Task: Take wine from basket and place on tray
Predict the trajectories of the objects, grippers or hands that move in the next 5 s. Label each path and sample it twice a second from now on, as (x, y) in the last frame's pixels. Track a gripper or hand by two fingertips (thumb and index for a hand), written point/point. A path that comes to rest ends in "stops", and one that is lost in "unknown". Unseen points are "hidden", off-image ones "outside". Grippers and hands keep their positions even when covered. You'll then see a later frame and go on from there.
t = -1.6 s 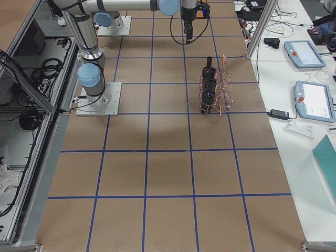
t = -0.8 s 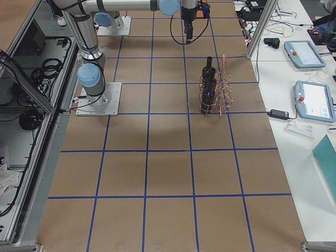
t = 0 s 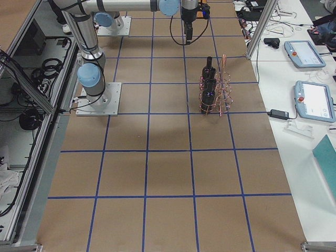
robot's right gripper: (186, 34)/(188, 44) (187, 34)/(188, 44) (191, 38)/(193, 49) (197, 49)/(201, 60) (205, 62)/(209, 71) (210, 66)/(214, 77) (211, 67)/(215, 77) (212, 69)/(215, 78) (212, 71)/(215, 78) (214, 71)/(216, 78) (214, 73)/(216, 77)

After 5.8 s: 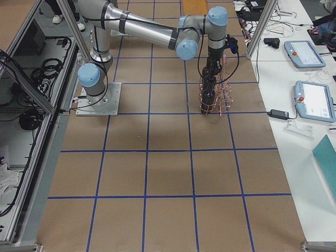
dark wine bottle: (209, 88) (209, 88) (209, 88) (209, 88) (209, 88) (209, 88) (209, 88) (209, 88) (208, 87) (208, 84) (205, 75)
robot's right gripper: (215, 71)/(216, 74) (213, 63)/(215, 67) (209, 58)/(210, 59) (211, 62)/(211, 63) (215, 63)/(219, 72) (211, 67)/(215, 77) (207, 68)/(210, 78) (206, 69)/(209, 78) (207, 72)/(208, 76) (207, 71)/(209, 75) (201, 60)/(202, 64)

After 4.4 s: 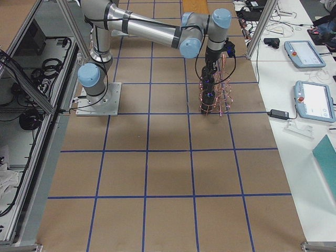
dark wine bottle: (208, 86) (205, 77) (198, 68) (189, 59) (184, 48) (178, 38) (173, 38) stops
robot's right gripper: (207, 72)/(209, 76) (203, 63)/(205, 67) (191, 50)/(192, 54) (185, 43)/(186, 47) (182, 31)/(182, 35) (176, 22)/(176, 25) (170, 22)/(170, 25) (167, 23)/(167, 26) (171, 17)/(169, 25) (184, 18)/(183, 28) (192, 30)/(193, 40)

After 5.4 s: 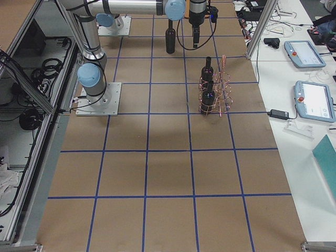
dark wine bottle: (171, 38) (171, 38) (171, 38) (171, 38) (171, 38) (171, 38) (172, 36) (177, 29) (186, 14) hidden hidden
robot's left gripper: outside outside/(171, 5) (172, 7)/(173, 15) (172, 15)/(173, 23) (171, 20)/(172, 26) (171, 22)/(171, 27) (171, 23)/(171, 26) (177, 14)/(177, 16) outside outside outside

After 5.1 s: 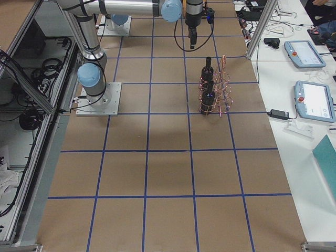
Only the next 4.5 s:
human hand: (313, 3)/(314, 5) (301, 13)/(300, 16) (291, 20)/(290, 23) (288, 21)/(287, 23) (286, 21)/(285, 24) outside outside outside outside outside

